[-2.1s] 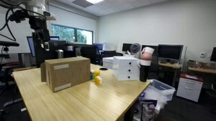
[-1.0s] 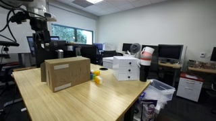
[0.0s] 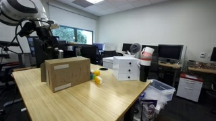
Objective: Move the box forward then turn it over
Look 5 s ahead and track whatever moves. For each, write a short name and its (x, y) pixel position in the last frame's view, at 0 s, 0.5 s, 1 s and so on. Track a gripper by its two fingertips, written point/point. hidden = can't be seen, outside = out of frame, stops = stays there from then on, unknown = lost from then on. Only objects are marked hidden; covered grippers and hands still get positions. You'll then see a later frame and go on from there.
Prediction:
cardboard box: (67, 73) (67, 73) (69, 74) (71, 74) stops
gripper: (57, 55)/(51, 58) (60, 55)/(55, 60) (62, 54)/(59, 60) (64, 53)/(62, 59) (66, 53)/(66, 60) (66, 55)/(63, 58) (56, 58)/(49, 58) (45, 59)/(38, 59) (42, 64)/(35, 62) (42, 62)/(37, 59) (41, 62)/(37, 60)

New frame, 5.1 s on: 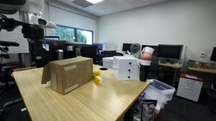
cardboard box: (71, 75) (71, 75) (71, 74) (73, 73) (76, 73) (79, 72) (82, 71) (85, 71) (86, 70) stops
yellow and orange toy block: (97, 73) (97, 73) (97, 73) (98, 73) (99, 73) (101, 72) (103, 72) (104, 71) stops
green and blue toy block: (93, 77) (93, 77) (93, 77) (95, 76) (97, 76) (99, 75) (102, 75) (104, 75) (105, 74) stops
gripper: (38, 65)/(34, 62) (38, 69)/(34, 66) (48, 71)/(43, 68) (53, 72)/(48, 69) (56, 70)/(51, 68) (60, 69)/(55, 66) (64, 69)/(59, 67) (69, 66)/(64, 64) (71, 66)/(67, 64) stops

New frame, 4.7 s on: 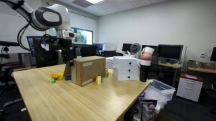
cardboard box: (87, 70) (87, 70) (87, 70) (87, 70) (87, 70) (87, 69) (86, 68) (85, 67) (85, 66) (85, 65) (91, 67)
gripper: (71, 66)/(67, 64) (69, 67)/(65, 65) (69, 67)/(65, 65) (67, 68)/(64, 67) (66, 67)/(65, 67) (66, 65)/(66, 65) (64, 61)/(64, 61) (62, 59)/(62, 58) (60, 56)/(60, 56) (63, 53)/(63, 53) (67, 53)/(67, 53)

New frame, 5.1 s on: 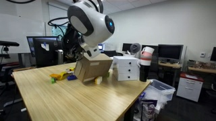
cardboard box: (93, 67) (99, 67) (100, 67) (101, 68) (101, 69) (101, 69) (101, 69) (101, 69) (101, 69) (98, 71) (91, 72)
green and blue toy block: (107, 74) (111, 74) (112, 73) (112, 73) hidden hidden hidden hidden hidden hidden (112, 72)
gripper: (70, 54)/(70, 54) (78, 58)/(79, 58) (81, 58)/(81, 58) (83, 61)/(84, 57) (84, 64)/(88, 55) (87, 63)/(89, 53) (89, 54)/(88, 46) (92, 54)/(90, 51) (93, 60)/(93, 60) (87, 63)/(87, 63) (76, 65)/(76, 65)

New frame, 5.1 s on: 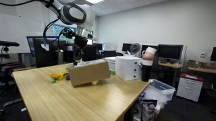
cardboard box: (89, 72) (89, 73) (89, 73) (89, 74) (85, 77) (82, 79) (80, 80) stops
gripper: (75, 65)/(75, 65) (74, 67)/(74, 67) (76, 70)/(76, 70) (75, 71)/(75, 71) (73, 73)/(73, 73) (73, 74)/(73, 74) (70, 77)/(70, 77) (65, 79)/(65, 79) (81, 66)/(80, 66) (92, 57)/(88, 58) (93, 57)/(87, 57)

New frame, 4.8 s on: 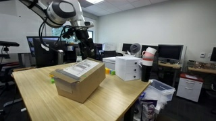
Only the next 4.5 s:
cardboard box: (80, 79) (80, 80) (81, 81) (79, 85) (70, 91) (63, 96) (63, 95) (63, 95) (62, 95) (53, 100)
gripper: (93, 56)/(87, 57) (92, 60)/(87, 60) (91, 62)/(90, 62) (92, 64)/(92, 64) (85, 66)/(85, 66) (81, 68)/(80, 68) (89, 67)/(88, 67) (93, 72)/(93, 72) (92, 74)/(92, 74) (88, 76)/(88, 76)

